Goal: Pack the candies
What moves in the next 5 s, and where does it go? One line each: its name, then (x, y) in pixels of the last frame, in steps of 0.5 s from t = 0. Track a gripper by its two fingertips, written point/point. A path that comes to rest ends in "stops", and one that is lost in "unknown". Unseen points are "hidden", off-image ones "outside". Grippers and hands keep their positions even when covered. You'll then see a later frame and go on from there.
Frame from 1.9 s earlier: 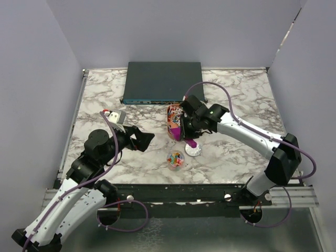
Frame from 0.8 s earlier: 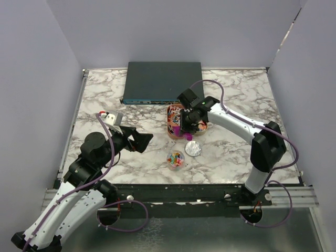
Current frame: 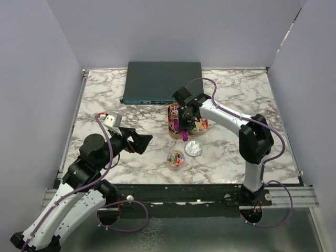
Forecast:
magenta plastic scoop: (179, 128) (178, 125) (179, 125) (180, 126) (181, 126) (181, 126) (182, 126) (185, 123) (187, 121) (179, 135) (176, 141)
small bunch of lollipops: hidden hidden hidden hidden hidden hidden hidden hidden (186, 121) (179, 136) (176, 142)
robot's right gripper: (180, 132)/(184, 132) (180, 131)/(184, 132) (181, 131)/(184, 131) (181, 131)/(184, 131) (182, 131)/(185, 131) (183, 131)/(187, 131) (184, 131)/(187, 130) (186, 130)/(190, 129) (188, 130)/(191, 129) (185, 144)/(186, 141) (183, 147)/(184, 143)

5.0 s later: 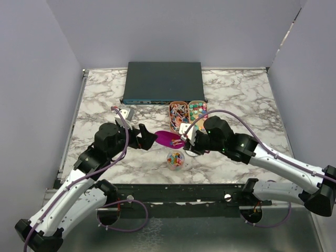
magenta plastic scoop: (176, 141) (178, 142) (180, 145) (185, 153) (194, 156) (198, 155) (198, 153) hidden (219, 115) (223, 119) (224, 120)
small bunch of lollipops: (176, 142) (178, 143) (181, 146) (184, 154) (185, 157) (178, 158) stops
robot's right gripper: (183, 147)/(184, 143) (185, 146)/(186, 142) (188, 148)/(188, 143) (194, 158)/(194, 153) (204, 160)/(204, 156) (205, 156)/(206, 152) (205, 153)/(205, 149) (207, 136)/(209, 133) (218, 120)/(222, 119) (224, 124)/(227, 124) (224, 123)/(228, 124)

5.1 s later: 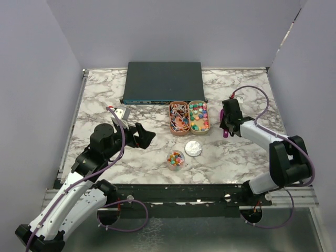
robot's left gripper: (139, 128)/(155, 133) (140, 129)/(156, 133) (141, 130)/(157, 133) (156, 136)/(170, 139) (171, 155)/(184, 158) (174, 155)/(180, 156) (169, 155)/(171, 155) (168, 155)/(169, 155) (168, 154)/(169, 154) (172, 150)/(173, 150) (174, 149)/(176, 149)
robot's right gripper: (224, 124)/(227, 124) (220, 123)/(230, 125) (222, 114)/(233, 117) (220, 122)/(231, 125) (220, 124)/(230, 126) (218, 127)/(228, 128) (218, 127)/(228, 129) (218, 128)/(227, 129) (217, 128)/(227, 129) (217, 128)/(227, 130) (214, 130)/(223, 131)

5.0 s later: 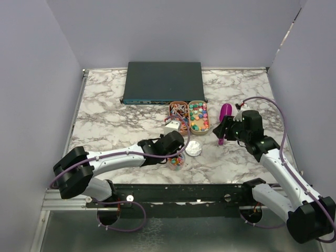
round silver lid: (193, 149) (193, 149) (193, 149) (193, 149) (193, 149) (194, 149) (194, 148) (190, 145) (177, 151) (176, 155) (175, 157)
robot's left gripper: (174, 149)/(176, 149) (169, 141)/(180, 144) (158, 135)/(174, 140) (149, 134)/(167, 141) (143, 132)/(162, 140) (143, 132)/(162, 140) (143, 132)/(162, 140) (142, 132)/(161, 139) (141, 132)/(161, 139) stops
robot's right gripper: (214, 130)/(223, 131) (199, 140)/(214, 138) (191, 143)/(208, 140) (185, 144)/(202, 142) (184, 146)/(201, 144) (185, 147)/(201, 145) (187, 146)/(201, 144) (182, 141)/(197, 138) (168, 150)/(183, 145) (169, 155)/(183, 148) (168, 156)/(182, 149)

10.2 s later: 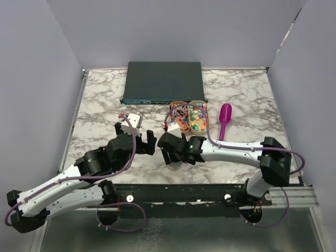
clear candy jar: (175, 161) (175, 160) (175, 160) (175, 160) (175, 160) (175, 160) (177, 159) (179, 159) (180, 158) (184, 158) (186, 158)
round silver lid: (175, 159) (175, 159) (175, 158) (175, 158) (175, 157) (175, 157) (177, 157) (179, 157) (180, 156) (184, 156) (186, 156)
robot's left gripper: (136, 132)/(156, 138) (142, 137)/(161, 142) (153, 159)/(169, 165) (155, 165)/(169, 171) (158, 161)/(173, 170) (162, 163)/(177, 173) (170, 161)/(185, 171) (172, 155)/(187, 164) (175, 155)/(187, 164) (181, 153)/(192, 164) (182, 153)/(193, 164)
robot's right gripper: (166, 158)/(179, 153) (171, 150)/(188, 144) (183, 152)/(201, 146) (185, 153)/(204, 147) (186, 153)/(205, 146) (187, 153)/(206, 146) (189, 155)/(207, 148) (189, 155)/(207, 148) (191, 158)/(205, 152) (187, 150)/(194, 147) (187, 150)/(191, 148)

